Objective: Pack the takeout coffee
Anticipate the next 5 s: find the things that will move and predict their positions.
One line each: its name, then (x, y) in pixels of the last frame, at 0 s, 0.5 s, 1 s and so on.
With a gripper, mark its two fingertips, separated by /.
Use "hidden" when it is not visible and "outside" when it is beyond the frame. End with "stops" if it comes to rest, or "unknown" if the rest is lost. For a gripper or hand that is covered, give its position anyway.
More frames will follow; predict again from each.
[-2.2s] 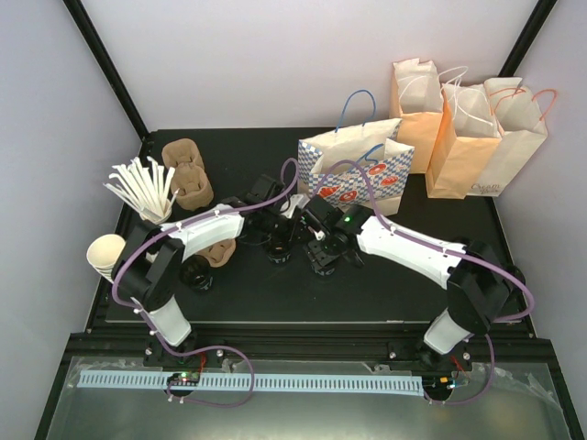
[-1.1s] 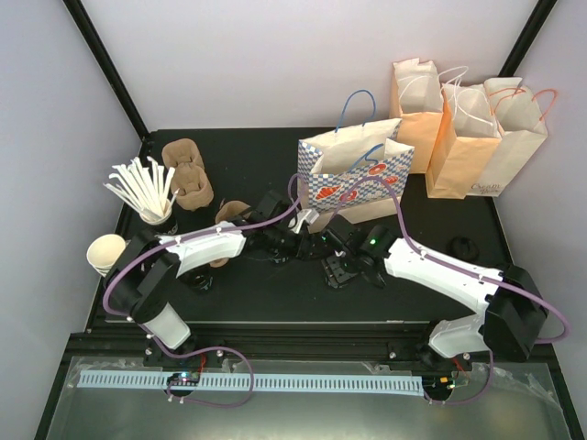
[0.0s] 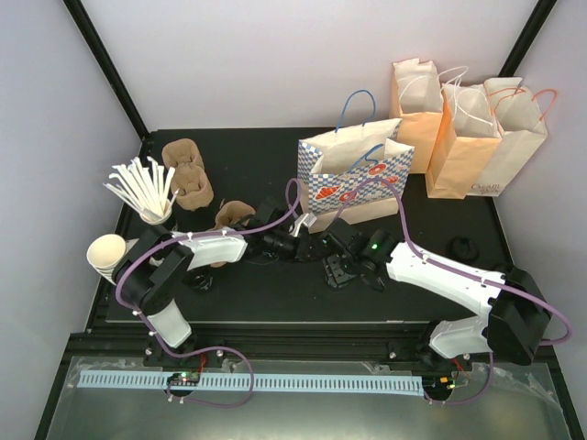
black lidded coffee cup: (338, 271) (338, 271) (338, 271) (336, 272) (331, 274) (312, 279) (324, 281) stops
robot's left gripper: (323, 259)/(326, 259) (324, 260)/(327, 260) (324, 263)/(326, 262) (318, 263)/(324, 261) (316, 261)/(324, 256) (321, 255)/(328, 250) (320, 247)/(327, 243) (320, 254)/(324, 252) (317, 264)/(322, 261) (315, 265)/(322, 260) (319, 260)/(324, 257)
robot's right gripper: (328, 271)/(351, 261) (328, 271)/(351, 261) (328, 272)/(350, 262) (326, 274)/(347, 262) (323, 276)/(343, 263) (304, 282)/(323, 268) (317, 281)/(338, 267) stops

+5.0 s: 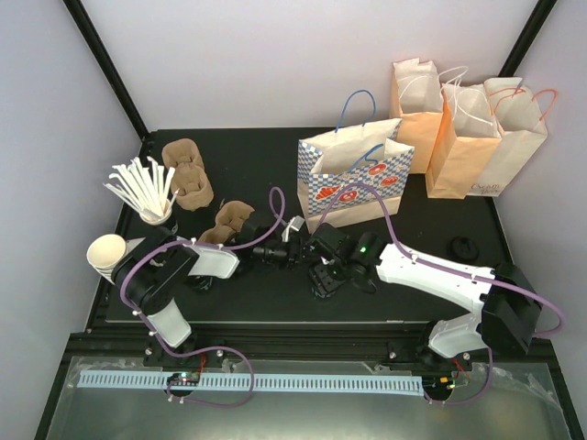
black lidded coffee cup: (324, 281) (324, 281) (324, 281) (324, 281) (324, 281) (331, 273) (339, 267) (341, 267) (344, 267) stops
robot's right gripper: (315, 282)/(336, 269) (315, 282)/(335, 269) (314, 282)/(335, 269) (314, 282)/(335, 270) (315, 281)/(336, 269) (327, 265)/(350, 258) (330, 265)/(356, 257) (331, 266)/(355, 258) (333, 265)/(357, 258) stops

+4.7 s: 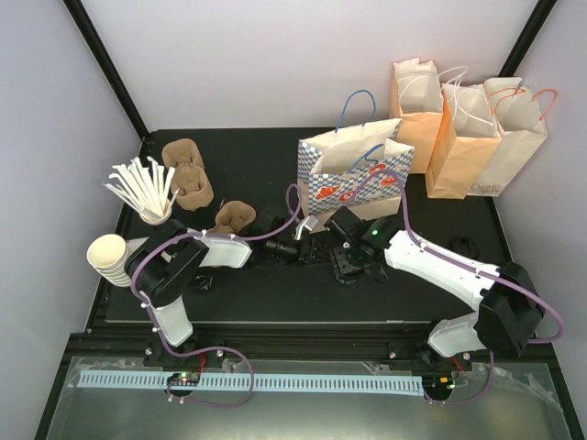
robot's left gripper: (326, 261)/(333, 259) (332, 259)/(333, 258) (333, 259)/(335, 258) (331, 257)/(333, 257) (330, 256)/(332, 256) (330, 256)/(332, 256) (330, 255)/(333, 255) (332, 254)/(334, 253) (331, 251)/(333, 251) (331, 249)/(334, 248) (330, 246)/(335, 244)
robot's right gripper: (336, 265)/(360, 258) (335, 265)/(359, 257) (336, 264)/(361, 256) (335, 262)/(359, 254) (347, 251)/(369, 249) (363, 260)/(371, 262) (364, 258)/(368, 259) (364, 258)/(368, 259) (363, 254)/(363, 254) (363, 253)/(370, 255) (341, 250)/(366, 245)

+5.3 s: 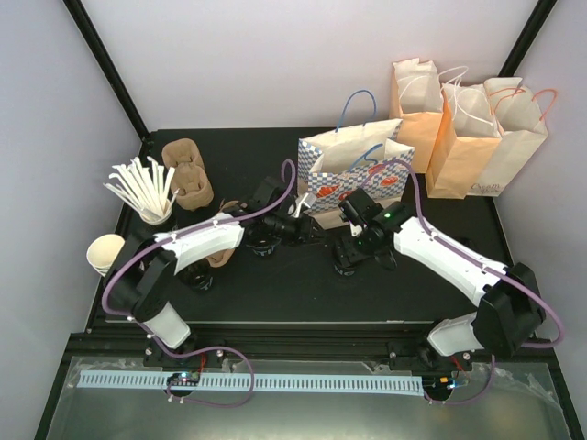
black lidded coffee cup: (347, 257) (347, 257) (346, 251) (339, 219) (348, 195) (356, 172) (361, 170) (367, 209) (363, 217) (361, 227) (364, 234)
blue checkered paper bag: (354, 177) (354, 177) (354, 177) (354, 177) (353, 177) (353, 178) (353, 180) (361, 190) (363, 209) (362, 225) (356, 234)
brown pulp cup carrier: hidden hidden hidden hidden hidden hidden hidden (360, 205) (353, 205) (352, 229) (345, 230)
robot's left gripper: (322, 239)/(328, 238) (300, 231)/(307, 231) (257, 207)/(283, 207) (238, 182)/(267, 178) (282, 139)/(311, 146) (301, 122)/(326, 141) (317, 125)/(334, 145) (341, 150)/(344, 157) (341, 160)/(341, 162) (329, 189)/(329, 190) (318, 191)/(319, 192)
robot's right gripper: (340, 257)/(368, 248) (335, 256)/(364, 246) (335, 256)/(362, 248) (333, 222)/(359, 214) (363, 140)/(395, 136) (370, 121)/(399, 122) (357, 168)/(383, 165) (363, 208)/(388, 206) (361, 218)/(387, 212) (356, 230)/(382, 220) (355, 245)/(381, 237)

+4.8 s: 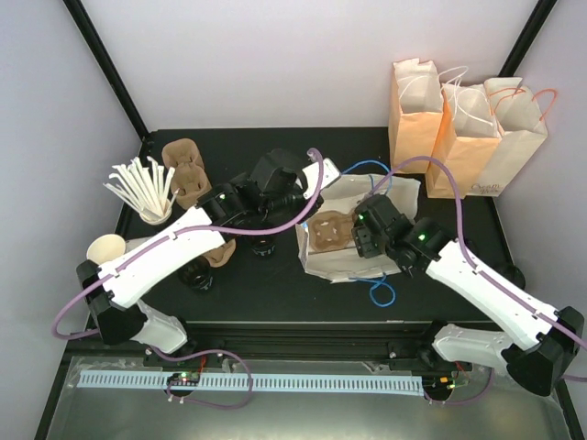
blue checkered paper bag: (357, 228) (356, 245) (352, 239) (355, 237) (356, 236) (351, 233) (351, 230) (350, 216) (347, 212) stops
robot's left gripper: (321, 185)/(322, 187) (322, 198)/(323, 199) (319, 206)/(320, 208) (322, 211)/(323, 212) (320, 205)/(321, 206) (323, 198)/(324, 198) (326, 197)/(327, 198) (324, 186)/(324, 187) (320, 176)/(322, 176) (318, 172)/(319, 174) (317, 172)/(319, 173)
robot's right gripper: (359, 235)/(385, 227) (356, 247)/(381, 240) (358, 234)/(384, 231) (356, 226)/(382, 222) (354, 225)/(379, 220) (353, 226)/(378, 221) (353, 234)/(378, 229) (350, 232)/(374, 226) (349, 227)/(372, 222) stops

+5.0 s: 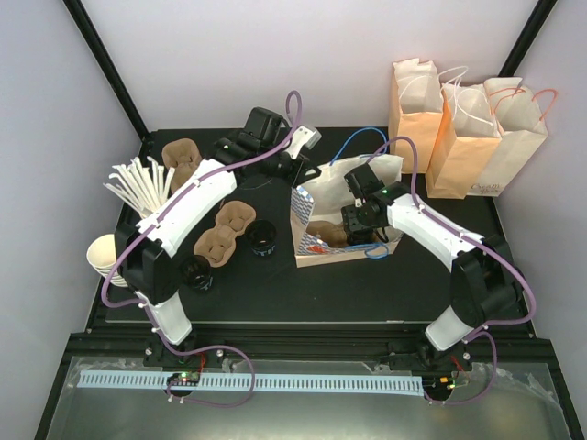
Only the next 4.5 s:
black lidded coffee cup: (358, 231) (359, 232) (348, 201) (337, 170) (327, 145) (322, 144) stops
blue checkered paper bag: (346, 212) (349, 213) (338, 188) (327, 163) (318, 142) (314, 140) stops
open black cup: (261, 237) (261, 237) (261, 237) (261, 237) (261, 237) (261, 237) (261, 237) (261, 237) (273, 232) (336, 236)
robot's left gripper: (317, 172)/(319, 173) (316, 172)/(318, 173) (316, 161)/(318, 161) (302, 119)/(303, 120) (277, 111)/(281, 111) (240, 119)/(272, 120) (205, 162)/(241, 165) (199, 181)/(235, 186) (199, 188)/(236, 193) (238, 208)/(268, 214)
robot's right gripper: (349, 225)/(372, 220) (349, 215)/(384, 208) (350, 192)/(387, 185) (362, 180)/(401, 172) (350, 192)/(384, 184) (309, 233)/(332, 226) (277, 234)/(296, 230) (268, 230)/(283, 226) (284, 225)/(285, 225) (349, 229)/(350, 229)

